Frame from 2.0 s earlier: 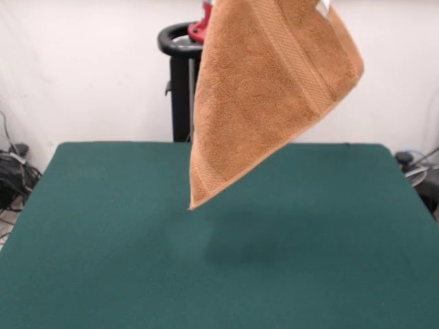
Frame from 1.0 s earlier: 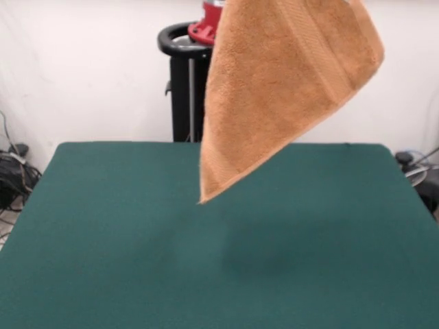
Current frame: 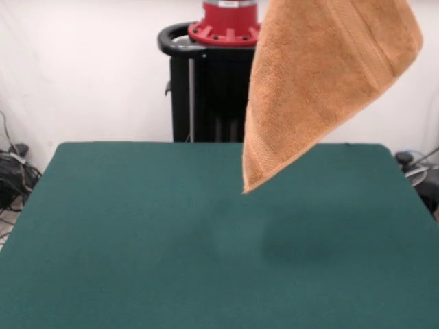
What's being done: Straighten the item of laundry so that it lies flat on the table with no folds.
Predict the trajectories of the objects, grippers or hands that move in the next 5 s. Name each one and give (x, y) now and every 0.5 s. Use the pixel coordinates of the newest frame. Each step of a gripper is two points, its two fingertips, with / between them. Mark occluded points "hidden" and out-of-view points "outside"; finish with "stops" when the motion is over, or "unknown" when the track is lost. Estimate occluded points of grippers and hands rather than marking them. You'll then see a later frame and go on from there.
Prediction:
orange towel: (319, 67) (329, 65) (341, 64) (357, 65) (365, 66) (370, 68) (375, 69) (375, 70) (373, 69) (374, 67) (387, 67)

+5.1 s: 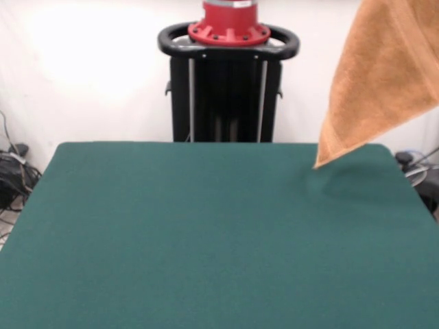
orange towel: (390, 66) (392, 69) (386, 77) (380, 88) (376, 90) (364, 92) (334, 101) (316, 104) (301, 102) (286, 106) (276, 117)
red robot gripper with black fingers: outside outside outside outside outside outside outside outside outside (261, 2)/(273, 3) (255, 17)/(267, 17)

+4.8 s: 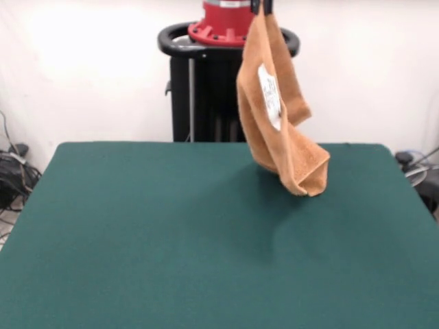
orange towel: (276, 113) (275, 121) (268, 129) (231, 156) (220, 168) (221, 169) (213, 181) (201, 232) (197, 252) stops
red robot gripper with black fingers: (256, 14)/(268, 14) (254, 19)/(266, 20) (240, 19)/(253, 20) (210, 32)/(223, 33) (197, 42)/(210, 43) (202, 45)/(215, 45) (193, 58)/(206, 58) (177, 63)/(211, 64) (176, 63)/(220, 63) (168, 87)/(213, 87) (138, 128)/(186, 131)

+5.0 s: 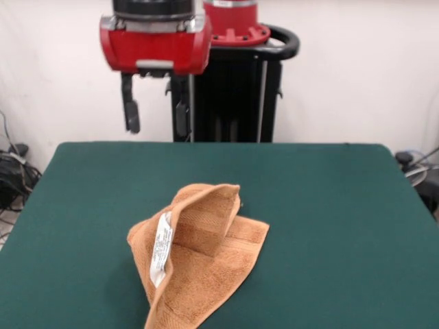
red robot gripper with black fingers: (134, 133)/(182, 136) (131, 147)/(180, 150) (125, 123)/(175, 129) (116, 119)/(165, 126) (116, 119)/(165, 127) (134, 128)/(183, 136) (158, 151)/(205, 158) (172, 181)/(217, 187) (190, 192)/(234, 197) (189, 191)/(233, 197) (189, 197)/(231, 203)

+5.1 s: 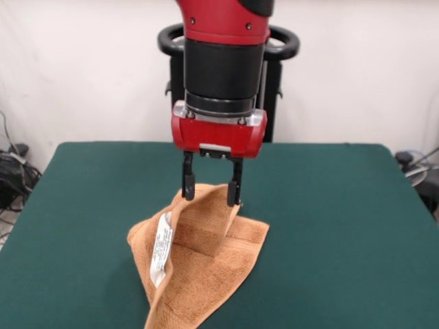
red robot gripper with black fingers: (189, 200)/(231, 206) (190, 204)/(231, 211) (187, 204)/(228, 210) (178, 191)/(217, 200) (169, 166)/(205, 177) (171, 155)/(205, 167) (181, 156)/(215, 168) (194, 160)/(228, 172) (206, 172)/(241, 184) (211, 183)/(245, 195) (210, 190)/(244, 204)

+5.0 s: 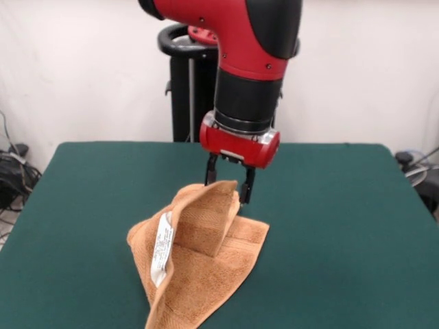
orange towel: (197, 252) (196, 252) (196, 253) (196, 253) (196, 252) (206, 239) (250, 185) (267, 145) (286, 139) (308, 126) (329, 112)
red robot gripper with black fingers: (210, 190)/(244, 204) (200, 194)/(233, 208) (189, 200)/(219, 213) (194, 203)/(207, 211) (193, 202)/(204, 209) (195, 170)/(208, 178) (230, 68)/(243, 71) (263, 2)/(275, 5) outside outside outside

